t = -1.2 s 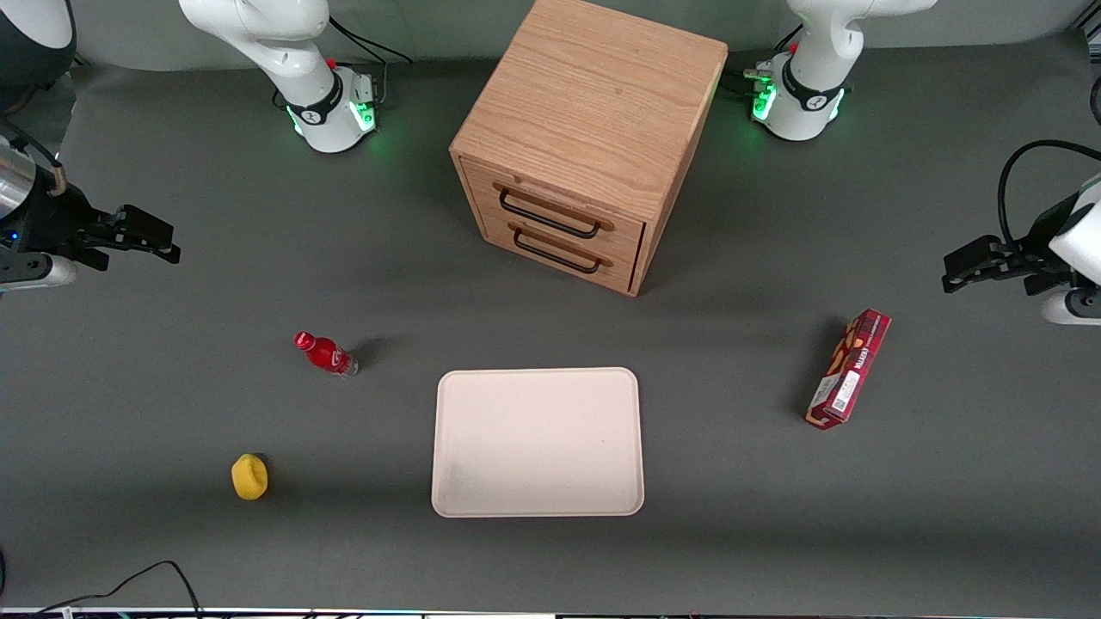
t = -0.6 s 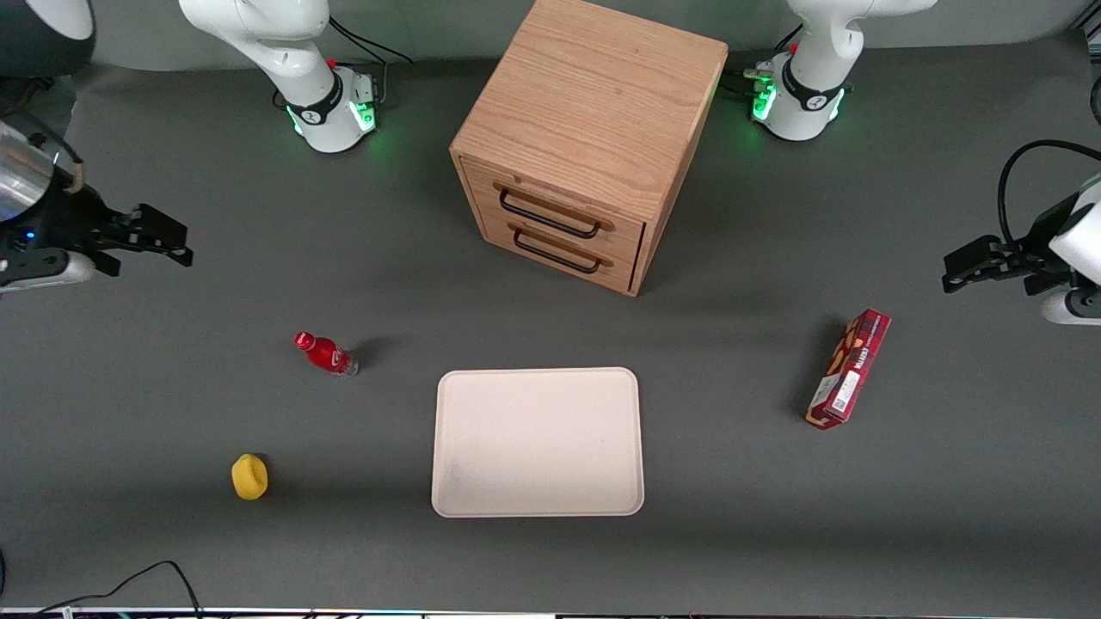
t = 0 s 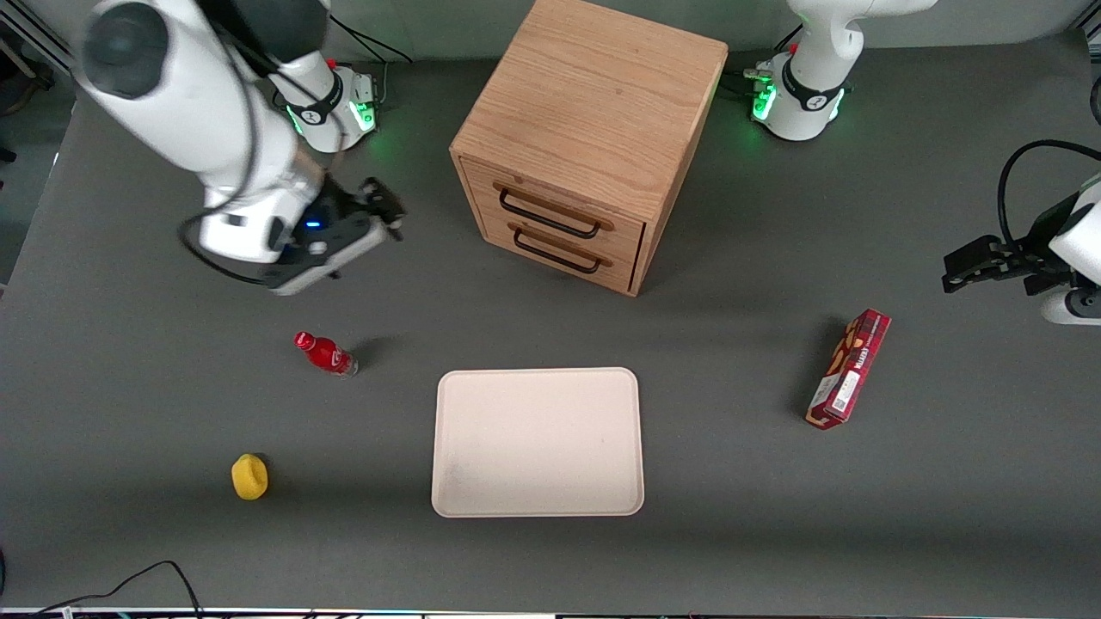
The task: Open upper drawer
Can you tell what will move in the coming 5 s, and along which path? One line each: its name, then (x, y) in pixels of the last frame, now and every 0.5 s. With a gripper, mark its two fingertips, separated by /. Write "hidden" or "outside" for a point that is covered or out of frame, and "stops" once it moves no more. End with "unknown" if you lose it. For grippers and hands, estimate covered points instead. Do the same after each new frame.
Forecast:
upper wooden drawer with black handle: (587, 134) (587, 134) (587, 134) (587, 134) (581, 145) (573, 163) (563, 184) (550, 212) (535, 242) (524, 265) (520, 273)
gripper: (339, 272)/(397, 237) (464, 275)/(498, 224) (519, 253)/(541, 201) (530, 264)/(550, 213) (536, 272)/(554, 221) (525, 294)/(541, 243) (501, 324)/(517, 272) (482, 354)/(503, 302) (455, 387)/(482, 336) (436, 405)/(464, 355) (427, 412)/(458, 361)

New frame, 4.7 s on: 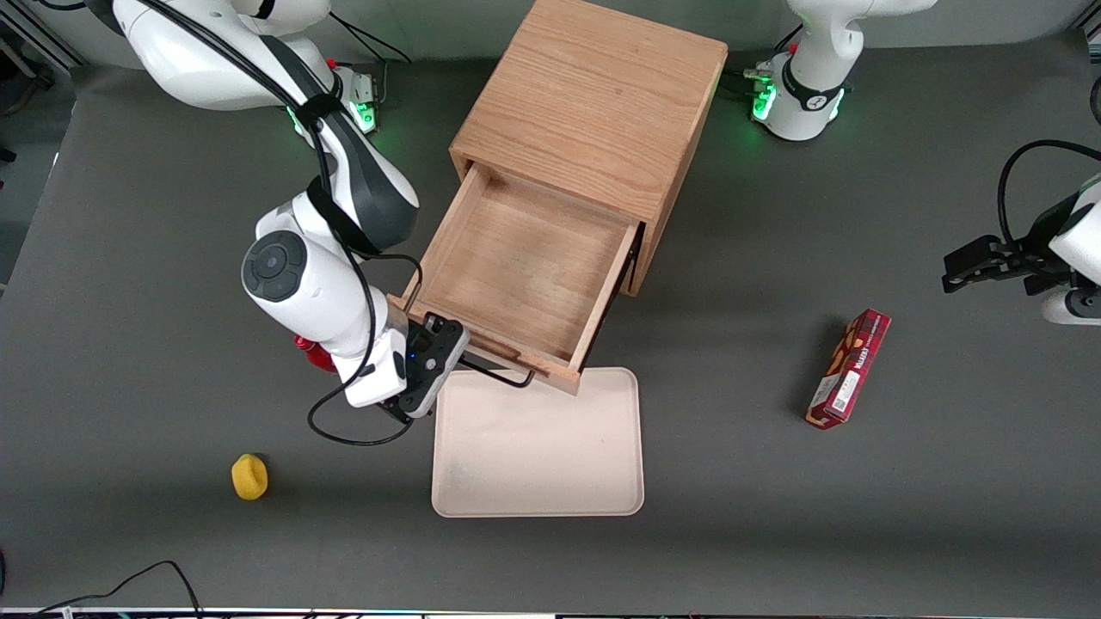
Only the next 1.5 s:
gripper: (430, 410)/(460, 359) (417, 420)/(452, 367) (294, 397)/(347, 347) (125, 281)/(189, 267)

